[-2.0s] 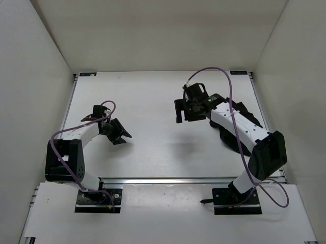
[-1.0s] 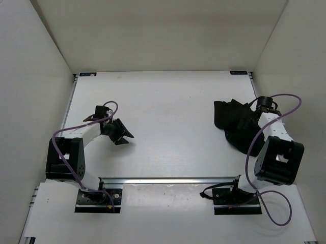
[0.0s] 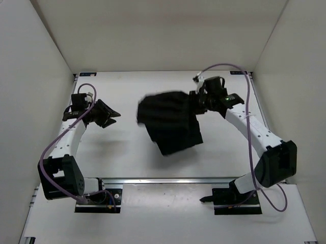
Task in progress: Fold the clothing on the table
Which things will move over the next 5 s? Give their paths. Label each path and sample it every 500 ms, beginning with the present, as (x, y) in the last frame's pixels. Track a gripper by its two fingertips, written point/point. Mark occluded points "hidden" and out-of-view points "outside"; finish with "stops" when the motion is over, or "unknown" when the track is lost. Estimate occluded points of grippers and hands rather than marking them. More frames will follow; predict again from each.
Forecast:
black pleated skirt: (170, 120) (177, 141) (178, 145) (167, 130) (163, 115) (170, 127) (174, 133) (176, 135) (177, 138) (177, 115) (181, 111)
robot's left gripper: (115, 120)/(119, 115) (139, 134)/(145, 129) (155, 157)/(163, 153) (144, 139)/(144, 139) (133, 104)/(133, 104) (132, 117)/(136, 113) (154, 149)/(161, 146) (165, 153)/(165, 153) (160, 154)/(160, 154) (144, 89)/(144, 89) (163, 147)/(168, 144)
robot's right gripper: (183, 112)/(185, 112) (192, 127)/(206, 127) (203, 146)/(216, 147) (202, 141)/(204, 141) (205, 116)/(207, 116) (199, 137)/(201, 137) (198, 140)/(199, 140) (196, 145)/(206, 145) (201, 164)/(207, 164) (195, 100)/(196, 100) (194, 123)/(195, 123)

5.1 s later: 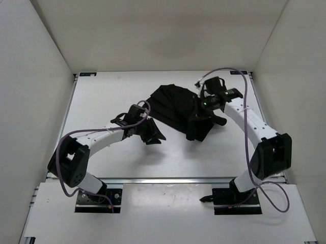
black pleated skirt: (182, 111) (167, 117) (171, 127) (175, 129) (177, 126) (179, 113) (173, 107) (165, 132) (166, 130) (168, 125) (167, 143)
robot's left gripper: (161, 142)/(165, 139) (143, 135)/(148, 131) (139, 152)/(146, 148) (135, 149)/(142, 146) (138, 150)/(143, 148) (145, 128)/(145, 128) (134, 99)/(134, 99) (133, 161)/(133, 160) (133, 164)/(137, 162) (135, 146)/(135, 146) (132, 169)/(132, 169)
robot's right gripper: (189, 120)/(190, 120) (188, 122)/(189, 122) (197, 145)/(198, 145) (203, 150)/(219, 152) (198, 163)/(209, 166) (195, 130)/(196, 131) (188, 109)/(189, 109) (198, 157)/(203, 158) (198, 158)/(202, 159) (199, 146)/(200, 147) (201, 169)/(203, 169)

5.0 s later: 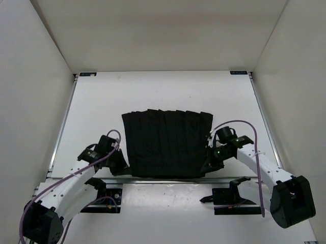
black pleated skirt: (167, 144) (168, 118) (170, 118) (173, 118) (174, 118) (167, 118) (160, 118) (156, 119) (156, 120) stops
robot's left gripper: (132, 172)/(132, 172) (136, 111)/(139, 108) (131, 128)/(134, 124) (135, 138)/(139, 134) (145, 136)/(145, 136) (149, 133)/(149, 133) (146, 132)/(146, 132) (145, 134)/(146, 133) (139, 138)/(142, 135) (136, 135)/(139, 131) (139, 133)/(142, 131)
robot's right gripper: (201, 171)/(202, 172) (194, 99)/(204, 103) (209, 115)/(220, 122) (202, 118)/(206, 121) (215, 125)/(216, 126) (168, 107)/(169, 107) (152, 128)/(154, 127) (148, 131)/(153, 129) (148, 137)/(156, 131) (156, 112)/(160, 111) (149, 128)/(150, 128)

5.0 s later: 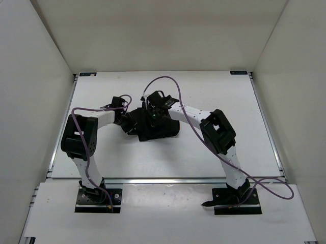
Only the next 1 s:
robot's left gripper: (139, 133)/(142, 131) (134, 136)/(137, 132) (119, 118)/(122, 114)
robot's right gripper: (149, 128)/(150, 127) (148, 130)/(149, 129) (140, 129)/(141, 128)

